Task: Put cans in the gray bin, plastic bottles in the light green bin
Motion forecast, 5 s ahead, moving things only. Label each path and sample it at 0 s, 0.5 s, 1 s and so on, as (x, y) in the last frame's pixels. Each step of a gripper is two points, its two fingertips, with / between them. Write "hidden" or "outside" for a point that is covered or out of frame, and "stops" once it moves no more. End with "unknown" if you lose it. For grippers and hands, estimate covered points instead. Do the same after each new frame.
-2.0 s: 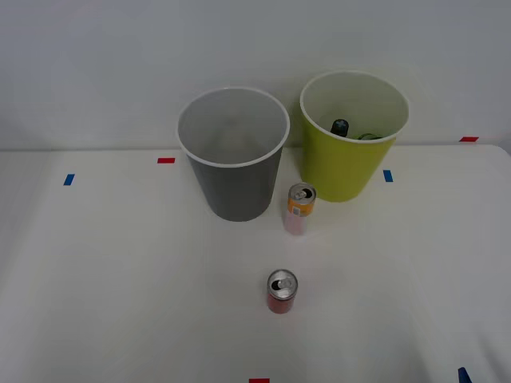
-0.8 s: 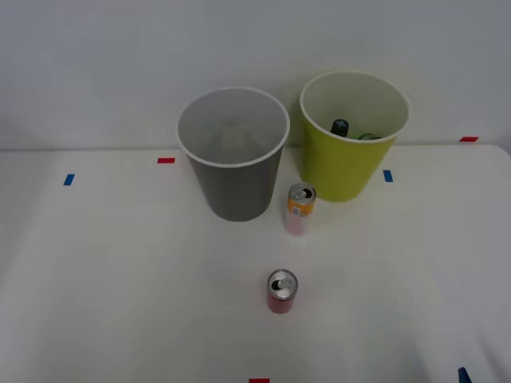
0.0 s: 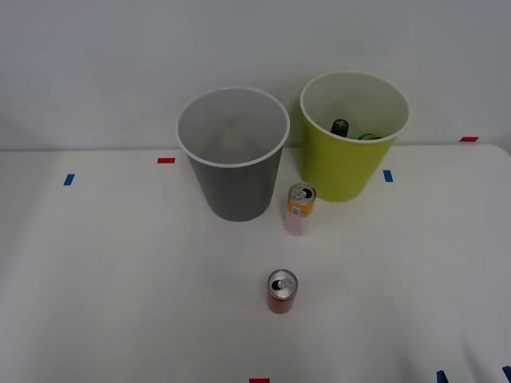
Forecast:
robot's right gripper: (450, 376)/outside outside/(479, 377) outside/(431, 363) (338, 373)/(386, 335) (304, 345)/(344, 307) (284, 335)/(322, 293) (276, 318)/(313, 279) (276, 314)/(311, 277) (264, 302)/(298, 268) (265, 302)/(299, 268) (261, 305)/(294, 271)

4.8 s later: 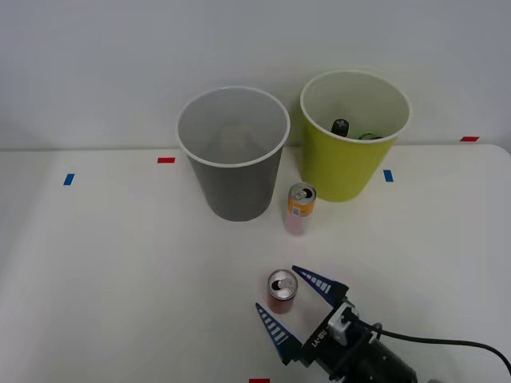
red soda can: (282, 291) (282, 291) (282, 291) (282, 291) (282, 291) (282, 291) (282, 291) (281, 293) (285, 296) (304, 297) (298, 251)
robot's right gripper: (262, 305)/(295, 271) (263, 304)/(296, 270) (270, 310)/(303, 274) (270, 311)/(303, 275) (267, 317)/(299, 280) (260, 314)/(293, 277) (254, 308)/(287, 272) (260, 299)/(282, 276) (272, 287)/(272, 287) (286, 291)/(287, 290) (302, 235)/(303, 235)

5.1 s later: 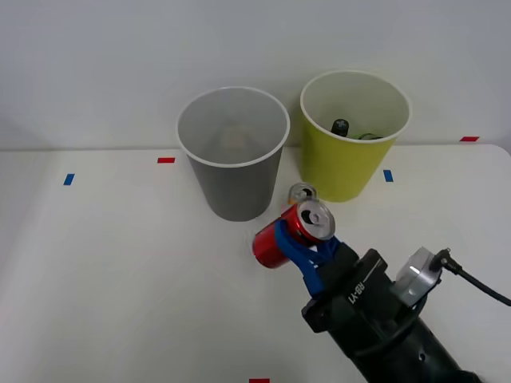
red soda can: (293, 233) (250, 127) (229, 93) (219, 79) (216, 75) (213, 71) (215, 120) (224, 167) (229, 173) stops
robot's right gripper: (288, 213)/(289, 213) (243, 104)/(245, 104) (220, 49)/(221, 49) (202, 69)/(203, 69) (207, 49)/(208, 49) (204, 51)/(205, 51) (188, 55)/(221, 47) (169, 56)/(231, 42) (172, 44)/(235, 32) (248, 68)/(308, 56) (345, 175)/(399, 168)

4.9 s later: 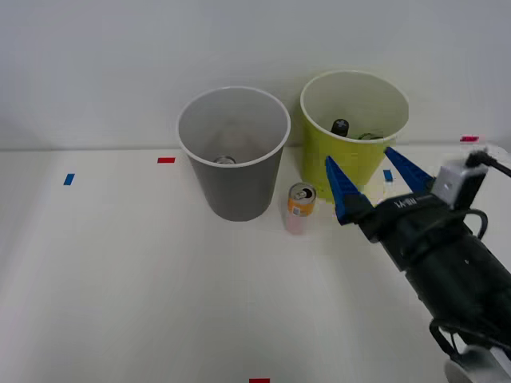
robot's right gripper: (334, 163)/(388, 155) (381, 238)/(432, 234) (405, 343)/(457, 338) outside/(450, 378) outside outside outside stops

